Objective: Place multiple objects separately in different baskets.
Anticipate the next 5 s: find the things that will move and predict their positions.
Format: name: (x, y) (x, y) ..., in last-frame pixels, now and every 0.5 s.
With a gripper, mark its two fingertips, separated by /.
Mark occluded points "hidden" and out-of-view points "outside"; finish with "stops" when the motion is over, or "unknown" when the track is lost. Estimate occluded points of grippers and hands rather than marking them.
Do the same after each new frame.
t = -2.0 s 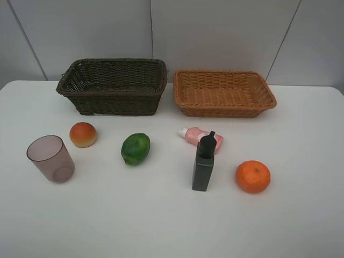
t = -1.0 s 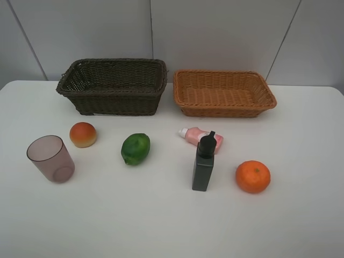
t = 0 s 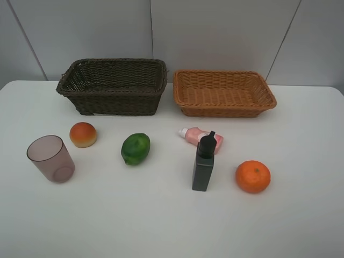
orange: (253, 177) (253, 177) (253, 177) (253, 177) (253, 177) (253, 177) (253, 177) (253, 177) (254, 177) (255, 166) (255, 146)
gripper: outside (306, 137)/(343, 148) (266, 154)/(307, 161) (236, 164)/(280, 168) (233, 160)/(276, 167) (230, 169)/(272, 175) (231, 177)/(272, 182) (233, 180)/(271, 183) (234, 181)/(270, 184) (234, 170)/(272, 171) (234, 152)/(273, 149)

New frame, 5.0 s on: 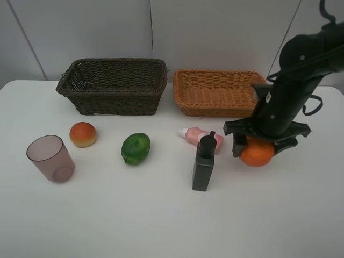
orange: (256, 150) (243, 93) (226, 78) (219, 88) (214, 90) (213, 89) (213, 89) hidden (213, 89) hidden hidden
gripper: (235, 156)/(274, 154) (224, 99)/(260, 93) (210, 84)/(239, 79) (204, 91)/(233, 86) (203, 93)/(234, 88) (201, 99)/(239, 95) (197, 110)/(241, 109) (185, 140)/(234, 137) (181, 153)/(229, 154) (181, 161)/(228, 162) (187, 165)/(221, 165)

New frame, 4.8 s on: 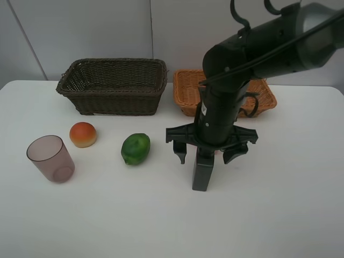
black bottle: (204, 162) (205, 163) (205, 163) (197, 138) (173, 93) (135, 46) (134, 61) (134, 80) (136, 85) stops
gripper: (183, 163)/(225, 163) (194, 167)/(215, 166) (194, 167)/(215, 166) (187, 142)/(208, 139) (163, 96)/(185, 91) (124, 48)/(144, 46) (123, 66)/(139, 64) (122, 86)/(137, 86) (115, 75)/(140, 73) (123, 70)/(152, 64) (149, 94)/(172, 86)

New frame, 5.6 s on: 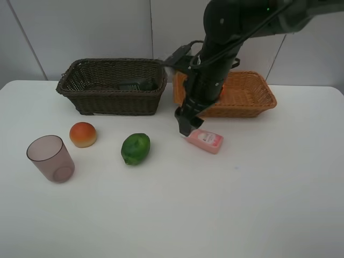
pink bottle with white cap: (202, 140) (202, 140) (202, 140) (202, 140) (202, 140) (201, 140) (200, 140) (194, 122) (179, 94) (131, 57) (116, 49)
gripper: (184, 134)/(196, 125) (199, 152)/(212, 143) (202, 153)/(216, 145) (201, 154)/(215, 144) (200, 156)/(213, 145) (200, 156)/(211, 144) (200, 156)/(211, 144) (192, 135)/(203, 123) (173, 105)/(186, 94) (123, 67)/(137, 60) (102, 65)/(117, 59)

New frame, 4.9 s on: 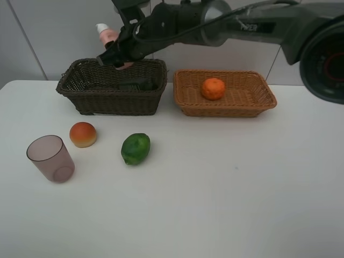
pink bottle with white cap: (116, 48) (117, 54) (118, 66) (115, 88) hidden hidden hidden hidden hidden hidden hidden
gripper: (102, 63)/(117, 58) (101, 72)/(116, 67) (104, 83)/(118, 77) (103, 78)/(122, 80) (129, 84)/(154, 81) (155, 90)/(186, 82) (164, 102)/(198, 94) (124, 108)/(168, 108) (116, 124)/(158, 127) (116, 132)/(157, 135) (118, 137)/(157, 140)

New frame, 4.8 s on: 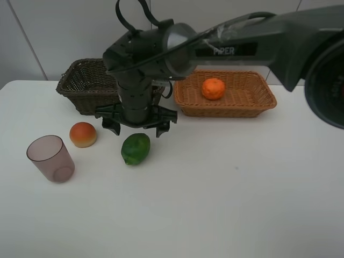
green lime: (135, 149) (135, 149) (135, 149) (135, 149) (136, 150) (136, 150) (152, 135) (181, 108) (211, 82) (228, 73) (235, 81)
gripper: (118, 135)/(157, 137) (118, 142)/(156, 145) (118, 148)/(155, 152) (119, 151)/(152, 155) (121, 151)/(151, 155) (121, 152)/(152, 155) (138, 137)/(168, 140) (167, 111)/(196, 112) (196, 85)/(224, 85) (213, 77)/(241, 76) (221, 84)/(247, 83)

